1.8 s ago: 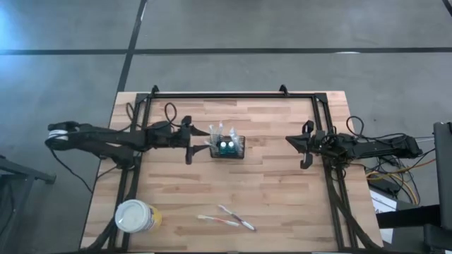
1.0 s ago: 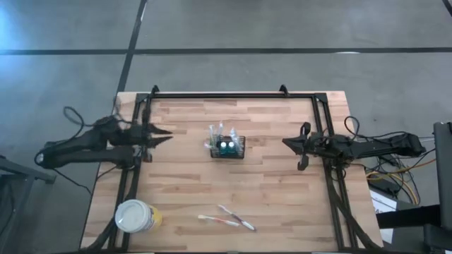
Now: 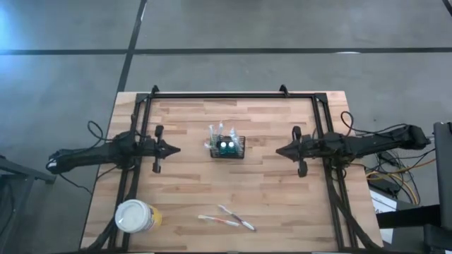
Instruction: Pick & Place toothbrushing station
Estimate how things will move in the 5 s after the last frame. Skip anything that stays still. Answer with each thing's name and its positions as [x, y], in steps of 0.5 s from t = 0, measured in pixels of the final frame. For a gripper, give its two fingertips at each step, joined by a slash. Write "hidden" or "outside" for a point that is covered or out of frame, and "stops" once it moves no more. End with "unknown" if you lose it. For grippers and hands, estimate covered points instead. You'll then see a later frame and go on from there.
wrapped purple toothbrush: [237, 218] [237, 218] [237, 218] [237, 218] [237, 218] [237, 218] [231, 210] [221, 197] [212, 182] [203, 163] [201, 160]
robot's left gripper: [180, 150]/[180, 150] [178, 151]/[178, 151] [178, 152]/[178, 152] [178, 152]/[178, 153] [178, 152]/[178, 153] [178, 153]/[178, 153] [178, 152]/[178, 153] [177, 150]/[176, 151] [177, 157]/[174, 165] [184, 154]/[180, 164] [196, 151]/[193, 160]
robot's right gripper: [276, 152]/[276, 152] [255, 178]/[255, 178] [245, 209]/[245, 209] [242, 224]/[243, 217] [245, 230]/[248, 220] [247, 226]/[249, 218] [250, 221]/[250, 220] [245, 204]/[245, 203] [217, 187]/[217, 186] [208, 167]/[208, 166] [206, 162]/[207, 161]

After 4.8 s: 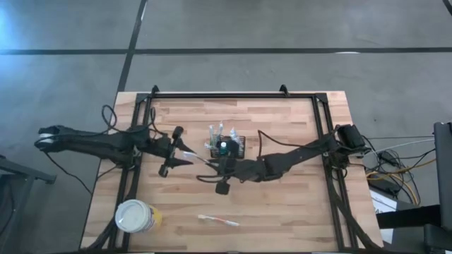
wrapped purple toothbrush: [201, 159] [201, 160] [202, 160] [202, 160] [202, 160] [202, 159] [202, 159] [203, 158] [223, 155] [250, 145] [258, 133]
robot's left gripper: [192, 152]/[189, 161] [196, 150]/[194, 159] [198, 153]/[198, 155] [199, 155]/[198, 156] [200, 156]/[200, 157] [200, 156]/[200, 157] [200, 156]/[200, 158] [195, 151]/[192, 159] [185, 154]/[182, 162] [176, 160]/[175, 161] [176, 162]/[176, 162]
robot's right gripper: [207, 162]/[207, 161] [207, 161]/[207, 160] [207, 160]/[207, 159] [206, 163]/[208, 157] [202, 166]/[205, 156] [202, 160]/[204, 153] [202, 159]/[202, 158] [201, 157]/[201, 157] [211, 158]/[211, 158] [247, 144]/[247, 144] [255, 132]/[255, 132]

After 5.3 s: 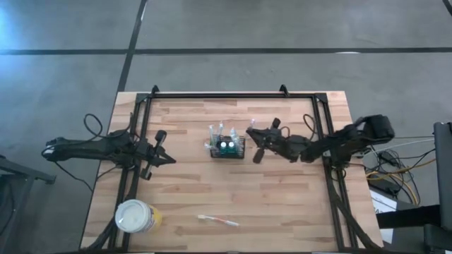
wrapped purple toothbrush: [251, 130] [245, 132] [240, 136] [238, 139] stops
robot's left gripper: [176, 162]/[176, 162] [177, 163]/[177, 163] [178, 163]/[177, 164] [178, 164]/[178, 164] [178, 164]/[178, 164] [178, 164]/[177, 164] [178, 164]/[177, 164] [178, 164]/[177, 164] [177, 161]/[177, 162] [172, 151]/[172, 151] [173, 147]/[173, 147]
robot's right gripper: [247, 130]/[247, 130] [239, 132]/[240, 132] [238, 134]/[238, 134] [236, 138]/[237, 138] [235, 141]/[238, 136] [236, 138]/[239, 133] [237, 138]/[238, 137] [237, 139]/[240, 135] [250, 146]/[252, 140] [275, 144]/[275, 143] [286, 145]/[286, 145]

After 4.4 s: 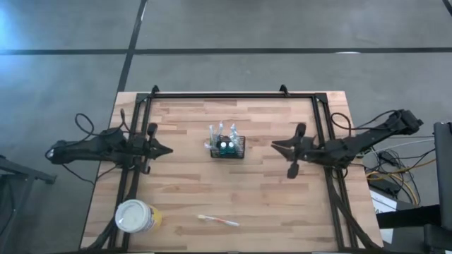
wrapped orange toothbrush: [218, 220] [218, 220] [218, 220] [218, 220] [218, 220] [218, 220] [218, 220] [218, 220] [218, 220] [215, 218] [210, 208]
robot's right gripper: [271, 145]/[271, 143] [284, 145]/[284, 145] [287, 147]/[287, 147] [271, 149]/[271, 149] [240, 176]/[240, 176] [210, 207]/[210, 204] [217, 220]/[219, 208] [223, 226]/[224, 215] [227, 227]/[229, 217] [227, 219]/[227, 218] [217, 209]/[217, 208]

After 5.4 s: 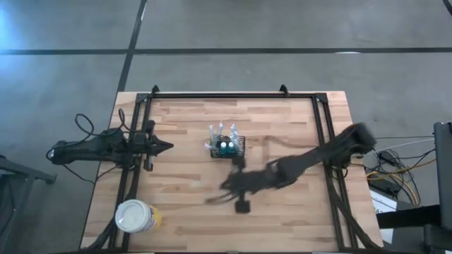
wrapped orange toothbrush: [222, 188] [258, 166] [282, 153] [296, 147] [293, 143] [277, 142] [250, 143] [232, 140] [228, 140] [222, 140] [214, 141]
robot's left gripper: [173, 146]/[173, 146] [172, 144]/[172, 144] [172, 140]/[172, 140] [175, 140]/[175, 140] [182, 137]/[182, 138] [200, 130]/[200, 131] [216, 127]/[216, 141] [225, 124]/[225, 139] [226, 127]/[225, 141] [225, 137]/[225, 139] [206, 133]/[205, 135]
robot's right gripper: [219, 190]/[219, 189] [255, 164]/[255, 163] [276, 155]/[276, 154] [289, 152]/[289, 152] [289, 149]/[289, 149] [275, 145]/[275, 144] [250, 143]/[250, 143] [231, 143]/[231, 142] [229, 142]/[229, 142] [229, 144]/[229, 142] [239, 143]/[239, 137]

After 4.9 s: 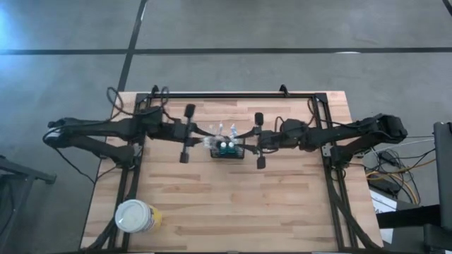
wrapped orange toothbrush: [217, 141] [202, 141] [187, 140] [172, 140] [172, 141] [184, 143] [196, 145] [206, 146] [211, 145] [216, 144] [216, 144]
robot's left gripper: [212, 134]/[212, 135] [178, 135]/[178, 136] [175, 133]/[175, 134] [176, 138]/[176, 139] [176, 140]/[176, 142] [184, 142]/[184, 143] [196, 145]/[196, 146] [207, 143]/[207, 144] [214, 140]/[214, 141] [218, 143]/[218, 144] [220, 146]/[220, 146]
robot's right gripper: [234, 144]/[234, 138] [270, 141]/[269, 138] [290, 140]/[290, 140] [288, 140]/[288, 140] stops

